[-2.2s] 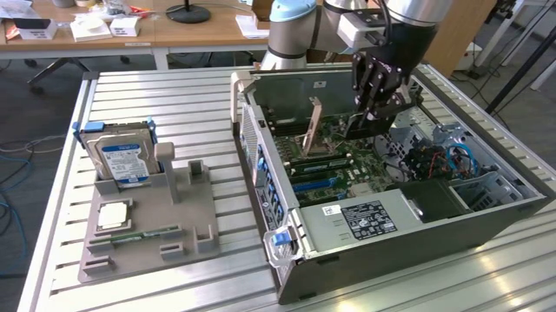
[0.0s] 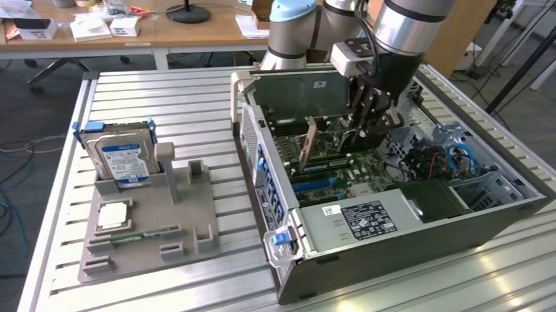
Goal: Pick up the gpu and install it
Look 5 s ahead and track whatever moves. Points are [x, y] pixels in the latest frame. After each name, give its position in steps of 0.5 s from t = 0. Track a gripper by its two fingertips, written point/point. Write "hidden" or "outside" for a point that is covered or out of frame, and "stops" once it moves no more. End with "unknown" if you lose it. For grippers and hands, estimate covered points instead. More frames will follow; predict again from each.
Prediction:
graphics card with metal bracket: [342, 142] [341, 143] [340, 143] [339, 144] [338, 145] [336, 145] [336, 146] [334, 147] [333, 148] stops
gripper: [353, 135]/[357, 142] [353, 135]/[357, 142] [353, 135]/[357, 142] [351, 136]/[355, 142] [349, 136]/[353, 143] [348, 139]/[351, 146] [347, 141]/[351, 147] [347, 141]/[351, 148] [345, 141]/[349, 148] [343, 143]/[347, 150] [341, 145]/[345, 152]

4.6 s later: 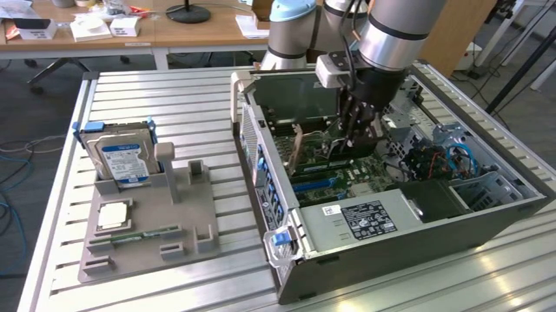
graphics card with metal bracket: [331, 149] [330, 151] [329, 152] [328, 155] [327, 157] [326, 158] [324, 159] [322, 161] [321, 162] stops
gripper: [343, 143]/[347, 150] [341, 145]/[345, 152] [340, 147]/[343, 154] [340, 149]/[343, 156] [339, 152]/[343, 159] [338, 155]/[342, 162] [337, 155]/[340, 162] [335, 155]/[338, 163] [333, 156]/[336, 163] stops

